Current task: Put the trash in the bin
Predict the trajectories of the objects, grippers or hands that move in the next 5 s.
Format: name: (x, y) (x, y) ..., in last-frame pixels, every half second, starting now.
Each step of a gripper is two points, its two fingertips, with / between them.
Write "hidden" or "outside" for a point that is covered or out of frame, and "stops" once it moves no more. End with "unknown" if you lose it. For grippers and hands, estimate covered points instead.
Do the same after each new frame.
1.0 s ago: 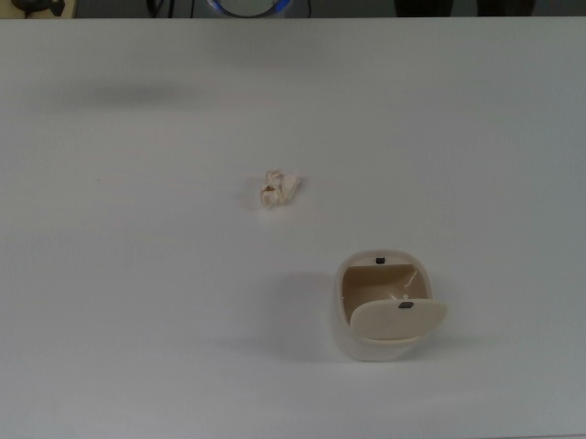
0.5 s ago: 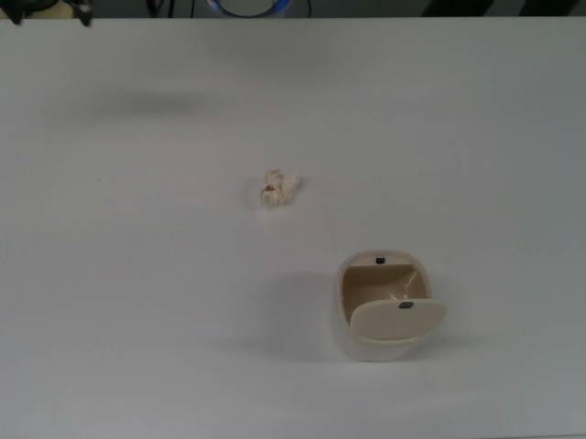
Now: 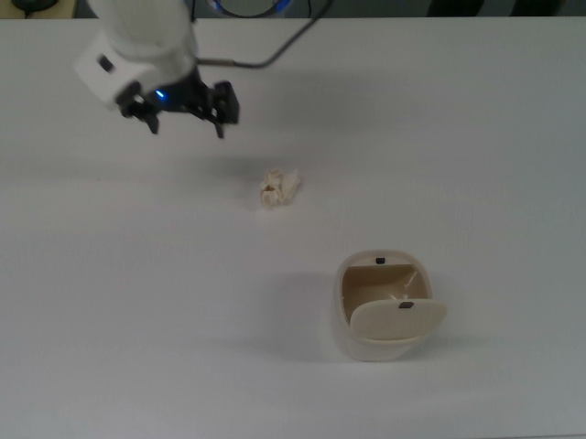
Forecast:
crumpled white paper: (279, 188) (279, 188) (279, 188) (278, 190) (278, 195) (299, 203) (338, 225) (368, 259) (362, 294) (361, 308) (361, 309)
gripper: (156, 128)/(217, 132) (235, 165)/(291, 172) (254, 182)/(305, 191) (247, 188)/(294, 196) (260, 194)/(285, 200) (282, 199)/(304, 206) (313, 221)/(337, 231) (354, 270)/(375, 281) (354, 261)/(405, 286) (324, 211)/(386, 234) (199, 95)/(268, 96)

